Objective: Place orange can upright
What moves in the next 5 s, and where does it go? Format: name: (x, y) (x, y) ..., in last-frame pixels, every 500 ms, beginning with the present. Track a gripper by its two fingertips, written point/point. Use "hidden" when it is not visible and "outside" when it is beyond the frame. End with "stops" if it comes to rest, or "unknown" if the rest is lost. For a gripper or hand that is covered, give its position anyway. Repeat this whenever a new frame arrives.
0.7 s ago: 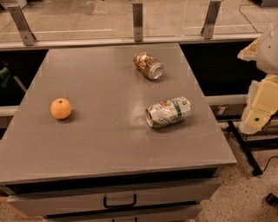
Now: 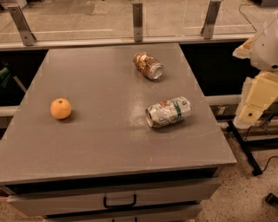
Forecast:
orange can: (149, 65) (149, 65) (149, 65) (149, 65) (149, 65) (148, 66) (148, 66) (148, 67) (153, 60) (162, 50) (168, 46)
robot gripper: (238, 126)/(234, 54) (206, 107)/(208, 52) (174, 89)/(182, 50) (155, 82)/(168, 52) (137, 76)/(154, 54) (125, 71)/(145, 56) (128, 71)/(147, 59) (131, 71)/(150, 61) (137, 64)/(152, 54) (146, 51)/(157, 42) (153, 46)/(162, 35)

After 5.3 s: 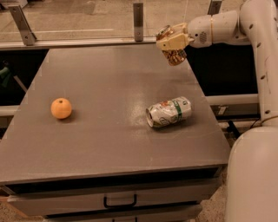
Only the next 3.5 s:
orange can: (171, 46) (171, 53) (172, 61) (173, 64) (174, 66) stops
robot gripper: (158, 45)/(165, 33) (160, 52)/(167, 38) (164, 59)/(169, 46) (169, 66)/(169, 47) (174, 73)/(169, 48) (182, 76)/(176, 45) (199, 72)/(200, 37) (236, 60)/(254, 42)

